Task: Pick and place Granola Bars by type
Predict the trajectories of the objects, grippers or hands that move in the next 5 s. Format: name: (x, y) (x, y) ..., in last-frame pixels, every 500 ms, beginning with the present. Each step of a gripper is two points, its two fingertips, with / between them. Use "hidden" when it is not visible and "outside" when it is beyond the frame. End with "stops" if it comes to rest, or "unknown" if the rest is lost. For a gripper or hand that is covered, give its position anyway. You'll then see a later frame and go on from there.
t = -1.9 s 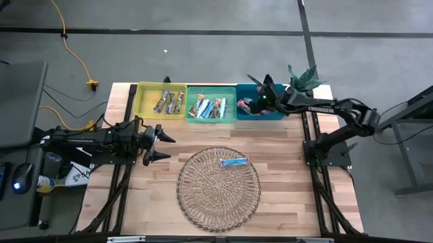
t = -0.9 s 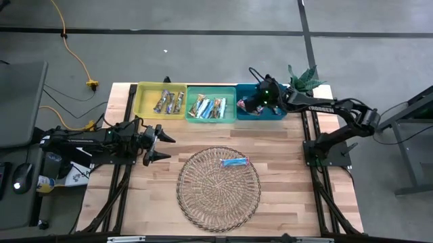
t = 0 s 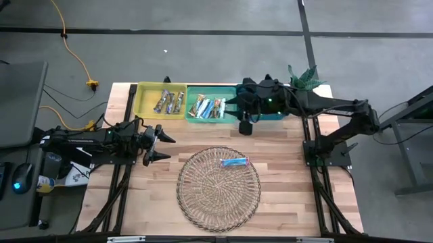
blue granola bar with pink ends: (234, 162) (234, 162) (234, 162) (234, 162) (234, 162) (234, 162) (234, 162) (234, 162) (233, 160) (225, 149) (228, 130)
robot's right gripper: (225, 111)/(226, 104) (235, 139)/(235, 128) (234, 164)/(233, 153) (233, 166)/(232, 156) (229, 166)/(228, 156) (229, 168)/(228, 158) (232, 168)/(232, 158) (233, 166)/(233, 160) (232, 164)/(232, 161) (221, 153)/(221, 149) (224, 133)/(222, 131)

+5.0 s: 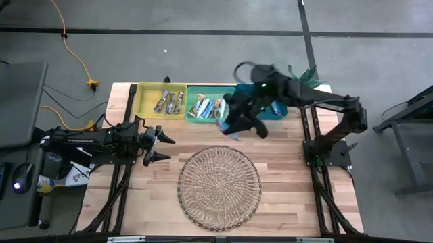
blue granola bar with pink ends: (228, 130) (217, 80) (241, 49) (248, 68) (254, 86) (261, 105) stops
robot's right gripper: (224, 133)/(222, 131) (217, 84)/(216, 80) (236, 49)/(239, 48) (246, 84)/(249, 82) (256, 99)/(259, 98) (257, 104)/(260, 103) (255, 99)/(261, 96) (249, 88)/(253, 84) (266, 104)/(266, 104) (279, 125)/(279, 125) (274, 133)/(274, 133)

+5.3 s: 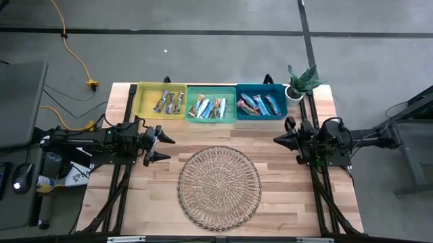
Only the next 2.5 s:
robot's right gripper: (274, 140)/(274, 140) (280, 139)/(280, 139) (276, 145)/(276, 145) (274, 144)/(274, 144) (276, 126)/(276, 126) (276, 127)/(276, 127)

